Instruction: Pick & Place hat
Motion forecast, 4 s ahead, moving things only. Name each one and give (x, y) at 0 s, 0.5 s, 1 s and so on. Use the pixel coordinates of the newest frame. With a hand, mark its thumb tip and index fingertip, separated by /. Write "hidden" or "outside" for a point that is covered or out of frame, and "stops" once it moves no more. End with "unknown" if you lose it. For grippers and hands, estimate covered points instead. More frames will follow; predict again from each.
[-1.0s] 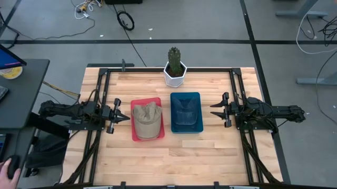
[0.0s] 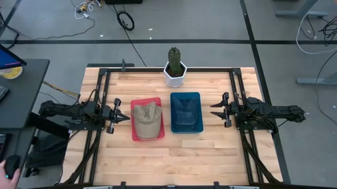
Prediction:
human hand: (19, 170)/(5, 161) (19, 170)/(6, 160) (19, 170)/(6, 160) (19, 170)/(12, 159) (19, 170)/(10, 159) (19, 170)/(5, 161) stops

